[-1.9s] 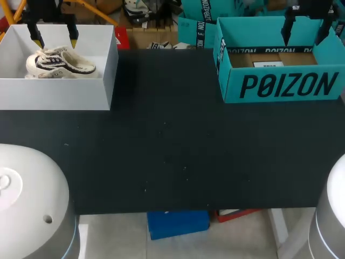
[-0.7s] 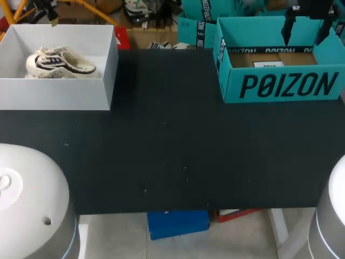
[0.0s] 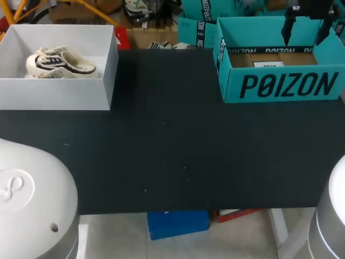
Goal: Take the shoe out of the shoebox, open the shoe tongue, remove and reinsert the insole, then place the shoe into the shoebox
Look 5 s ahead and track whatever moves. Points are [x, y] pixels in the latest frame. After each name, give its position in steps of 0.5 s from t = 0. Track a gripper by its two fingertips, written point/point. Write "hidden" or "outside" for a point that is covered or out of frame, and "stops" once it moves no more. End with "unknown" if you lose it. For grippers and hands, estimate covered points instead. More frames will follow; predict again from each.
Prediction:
black and white canvas shoe: [58, 81] [58, 81] [58, 81] [58, 81] [58, 81] [58, 81] [58, 81] [58, 81] [55, 69] [51, 57] [47, 46]
robot's left gripper: outside outside/[32, 8] [55, 26]/[44, 41] [62, 51]/[54, 65] [64, 65]/[58, 79] [61, 76]/[58, 83] [61, 81]/[60, 86] [63, 81]/[63, 82] [62, 69]/[62, 70] [54, 48]/[54, 49] [47, 37]/[47, 37]

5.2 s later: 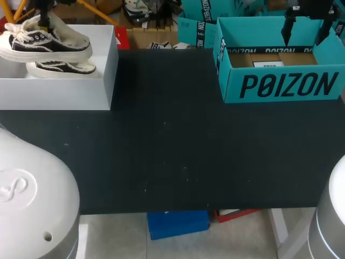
black and white canvas shoe: [45, 42] [44, 42] [50, 45] [63, 52] [97, 56] [132, 65] [137, 68] [141, 77] [142, 95] [144, 113] [150, 123]
robot's left gripper: [46, 34]/[45, 34] [45, 34]/[44, 35] [45, 34]/[44, 35] [66, 43]/[65, 43] [98, 46]/[98, 46] [134, 53]/[133, 54] [143, 58]/[143, 59] [143, 58]/[143, 59] [142, 74]/[142, 75] [148, 103]/[148, 104] [152, 114]/[152, 115]

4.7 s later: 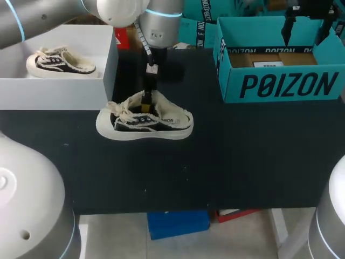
black and white canvas shoe: [144, 119] [153, 126] [160, 131] [160, 135] stops
robot's left gripper: [148, 108]/[147, 109] [156, 115]/[156, 116] [164, 120]/[164, 121] [163, 124]/[163, 125] [161, 119]/[161, 126] [161, 109]/[159, 124] [149, 98]/[149, 115] [128, 100]/[126, 121] [119, 100]/[115, 123] [119, 99]/[117, 122] [115, 98]/[111, 121]

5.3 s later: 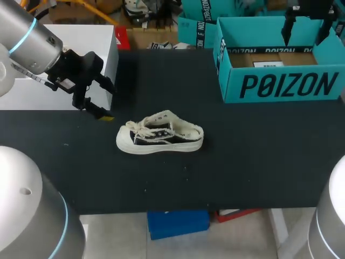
robot's right gripper: [286, 43]/[314, 42] [292, 40]/[319, 35] [291, 41]/[311, 28] [285, 56]/[295, 33] [280, 61]/[282, 34] [264, 78]/[264, 50] [247, 95]/[247, 69] [230, 107]/[230, 81] [231, 109]/[230, 83] [224, 113]/[224, 88] [215, 132]/[214, 108]

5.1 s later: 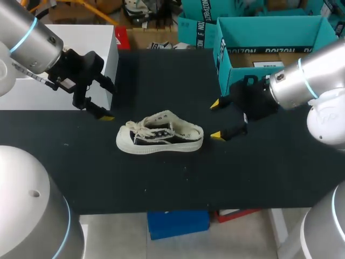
robot's left gripper: [117, 93]/[114, 116] [117, 93]/[114, 116] [117, 93]/[114, 116] [117, 93]/[114, 116] [117, 93]/[114, 116] [117, 93]/[114, 116] [121, 92]/[118, 115] [136, 93]/[144, 113] [146, 97]/[156, 117] [144, 100]/[155, 118] [145, 103]/[167, 112]
robot's right gripper: [213, 136]/[212, 112] [203, 140]/[202, 117] [198, 141]/[197, 119] [195, 145]/[194, 124] [191, 148]/[190, 127] [189, 150]/[188, 132] stops

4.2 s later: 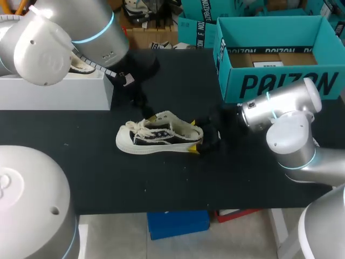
robot's left gripper: [146, 97]/[156, 116] [143, 102]/[158, 116] [143, 104]/[168, 111] [143, 109]/[171, 113] [140, 111]/[169, 115] [154, 110]/[181, 114] [165, 117]/[190, 123] [158, 121]/[183, 125] [154, 123]/[178, 128] [163, 124]/[173, 127] [170, 123]/[170, 123]

